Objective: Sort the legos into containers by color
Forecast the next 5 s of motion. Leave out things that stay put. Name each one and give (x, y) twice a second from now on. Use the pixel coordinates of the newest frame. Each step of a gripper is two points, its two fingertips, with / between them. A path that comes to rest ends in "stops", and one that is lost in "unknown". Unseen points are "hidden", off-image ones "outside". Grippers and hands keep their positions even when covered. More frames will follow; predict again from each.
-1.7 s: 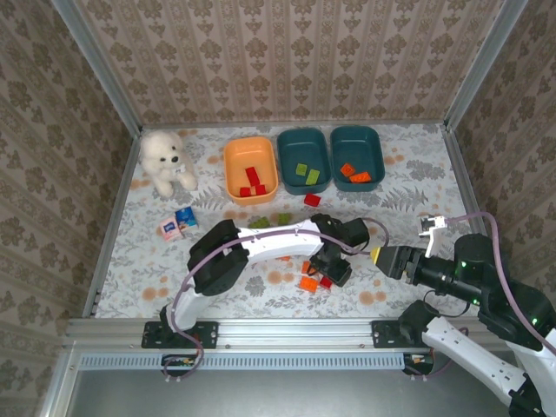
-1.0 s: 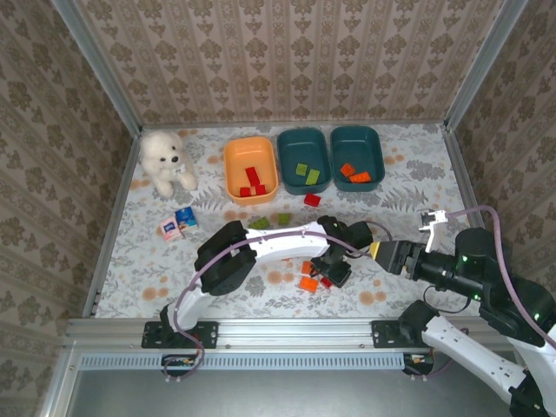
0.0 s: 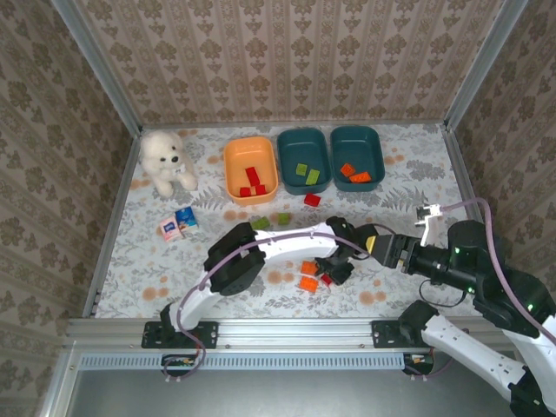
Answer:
long red lego brick: (328, 277) (276, 200) (247, 174) (243, 176) (242, 180) (242, 182) (242, 182) (242, 182) (242, 182) hidden hidden
long red lego brick: (252, 176) (252, 176) (252, 176) (254, 175) (258, 171) stops
long orange lego brick: hidden (280, 251) (280, 251) (280, 251) (280, 251) (280, 251) (280, 251) (280, 251) (293, 236) (326, 199) (359, 162)
robot's left gripper: (327, 273)/(334, 278) (278, 186)/(286, 187) (244, 165)/(251, 164) (236, 174)/(244, 173) (234, 182)/(248, 181) (230, 154)/(248, 150) (207, 201)/(227, 192) (194, 224)/(212, 212) (195, 228)/(213, 216) (238, 223)/(256, 217) (264, 202)/(283, 197)
robot's right gripper: (367, 241)/(381, 243) (335, 210)/(351, 211) (301, 204)/(318, 206) (300, 199)/(316, 202) (302, 202)/(319, 205) (289, 222)/(306, 217) (275, 262)/(288, 242) (272, 262)/(282, 243) (275, 253)/(280, 246) (314, 179)/(323, 177) (356, 158)/(365, 158)

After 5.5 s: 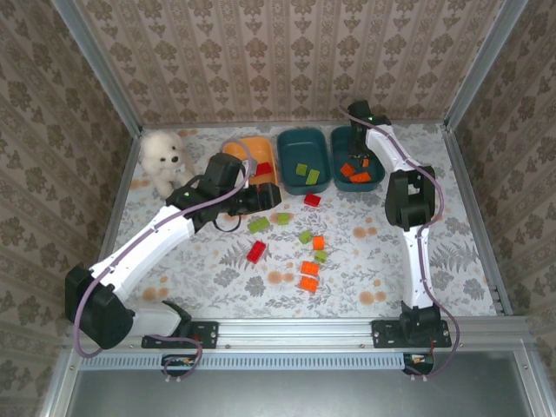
small green lego brick: (321, 256) (321, 256) hidden hidden hidden hidden hidden hidden hidden hidden (297, 184)
robot's left gripper: (260, 202)/(279, 197) (259, 205)/(277, 200) (253, 211)/(271, 207) (292, 232)/(310, 233) (310, 252)/(330, 260) (313, 255)/(327, 262) (315, 250)/(324, 254) (294, 170)/(303, 170) (297, 170)/(306, 170) (296, 176)/(304, 176) (294, 180)/(307, 181)
robot's right gripper: (359, 156)/(368, 156) (356, 158)/(372, 157) (335, 123)/(354, 123) (327, 195)/(350, 192) (354, 219)/(374, 213) (354, 221)/(373, 216) (353, 220)/(372, 215) (341, 187)/(366, 187) (331, 182)/(358, 185) stops

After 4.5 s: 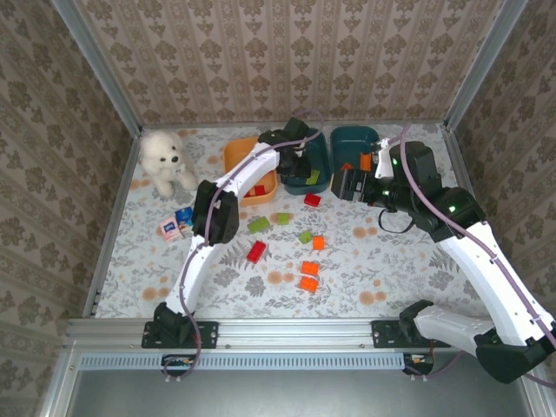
small orange lego brick: (318, 242) (318, 242) (318, 242) hidden hidden hidden hidden hidden (354, 176) stops
robot's left gripper: (296, 176)/(304, 176) (294, 180)/(307, 181) (288, 156)/(305, 155) (237, 182)/(254, 176) (221, 212)/(237, 206) (224, 214)/(240, 207) (246, 210)/(262, 205) (274, 184)/(290, 180) (275, 181)/(291, 177) (275, 182)/(290, 178) (264, 193)/(281, 190)
robot's right gripper: (334, 181)/(361, 186) (335, 181)/(362, 186) (332, 195)/(359, 196) (309, 249)/(335, 244) (309, 250)/(329, 247) (316, 245)/(326, 243) (329, 212)/(338, 212) (347, 154)/(356, 156) (351, 171)/(359, 173) (347, 173)/(362, 178) (344, 143)/(362, 148)

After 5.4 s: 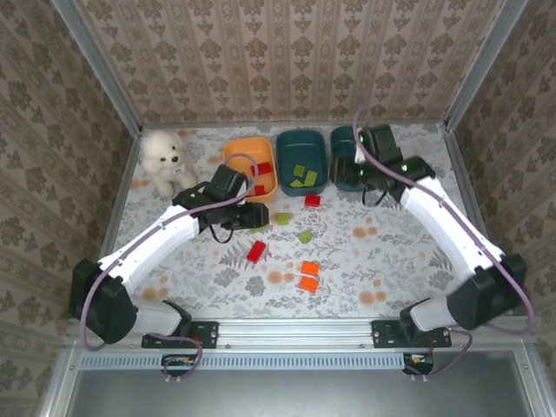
small red lego brick: (312, 201) (312, 201) hidden hidden hidden hidden hidden (263, 182) stops
robot's left gripper: (247, 221)/(264, 219) (296, 221)/(317, 227) (299, 208)/(325, 214) (301, 201)/(318, 205) (305, 205)/(317, 209) (279, 184)/(294, 185) (250, 182)/(263, 180) (251, 183)/(267, 181) (248, 173)/(269, 170) (219, 194)/(244, 190) (205, 230)/(229, 230)
robot's right gripper: (335, 172)/(354, 173) (339, 216)/(361, 218) (354, 222)/(381, 223) (353, 222)/(380, 223) (353, 221)/(380, 223) (343, 223)/(369, 224) (312, 211)/(336, 210) (309, 211)/(334, 210) (310, 219)/(336, 215) (301, 260)/(326, 256) (298, 266)/(323, 269)

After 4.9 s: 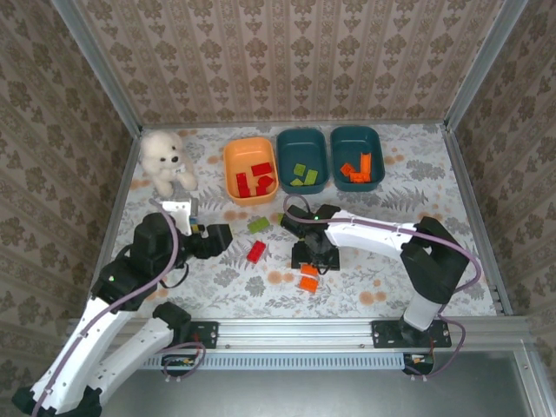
medium orange lego brick: (310, 268) (308, 267) (307, 267) hidden (344, 153) (343, 158) stops
robot's left gripper: (205, 227)/(229, 227) (206, 234)/(230, 235) (210, 232)/(234, 233) (239, 215)/(263, 215) (248, 199)/(271, 198) (247, 205)/(271, 204) (260, 218)/(284, 217) (290, 231)/(315, 225) (296, 244)/(315, 234) (299, 244)/(309, 239) (299, 220)/(308, 216)
robot's right gripper: (301, 267)/(326, 268) (299, 266)/(319, 269) (304, 259)/(317, 262) (337, 166)/(350, 171) (341, 150)/(352, 154) (336, 155)/(352, 162) (330, 125)/(350, 132) (328, 217)/(348, 212) (342, 234)/(361, 227) stops

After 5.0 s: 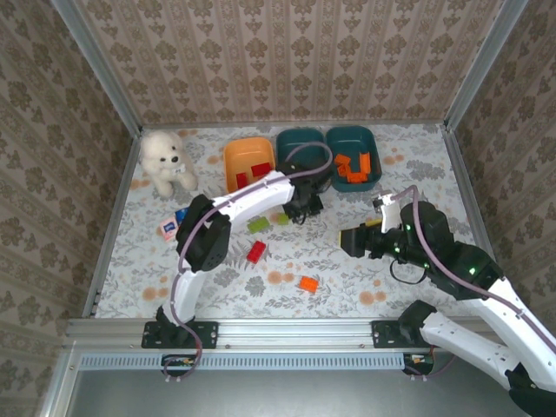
robot's left gripper: (299, 218)/(308, 215) (290, 157)/(299, 155) (289, 174)/(298, 174) (289, 176)/(304, 175) (276, 145)/(296, 141) (223, 202)/(243, 197) (197, 233)/(216, 226) (190, 239)/(209, 231) (190, 237)/(209, 229) (193, 234)/(212, 226) (210, 227)/(228, 220)
robot's right gripper: (339, 233)/(360, 227) (330, 225)/(351, 221) (332, 222)/(354, 218) (330, 221)/(353, 218) (325, 205)/(348, 201) (300, 202)/(322, 197) (258, 233)/(280, 224) (265, 219)/(284, 211) (276, 219)/(293, 217) (281, 220)/(290, 219) (292, 178)/(301, 178)

